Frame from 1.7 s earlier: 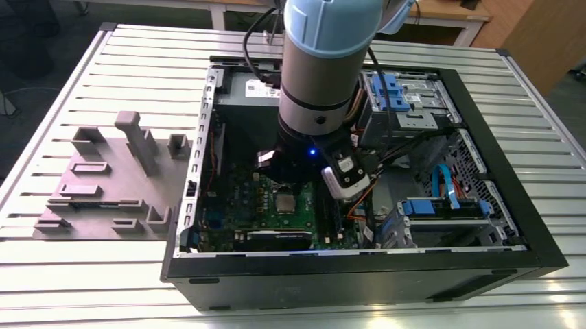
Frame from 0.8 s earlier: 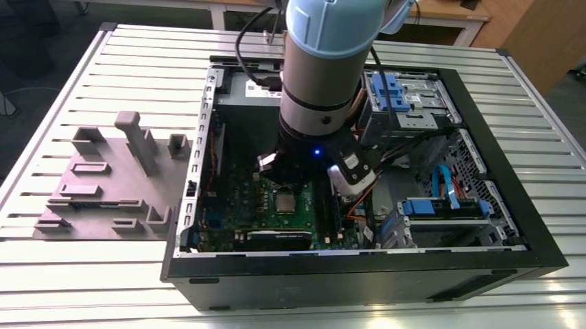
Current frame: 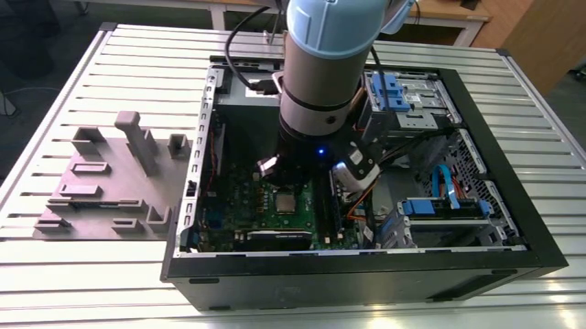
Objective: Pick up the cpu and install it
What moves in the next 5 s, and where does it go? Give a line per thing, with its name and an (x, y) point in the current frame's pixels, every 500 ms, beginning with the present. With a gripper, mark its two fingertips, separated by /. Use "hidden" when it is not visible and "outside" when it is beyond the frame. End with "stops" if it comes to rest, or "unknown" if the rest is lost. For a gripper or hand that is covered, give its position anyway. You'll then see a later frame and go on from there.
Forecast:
gripper: (299, 193)/(299, 193) (299, 193)/(299, 193) (299, 193)/(299, 193) (299, 193)/(299, 193) (300, 192)/(300, 192) (301, 189)/(301, 190) (301, 185)/(301, 185) (305, 183)/(305, 183) (309, 182)/(309, 182) (312, 179)/(312, 179) (316, 178)/(316, 178)

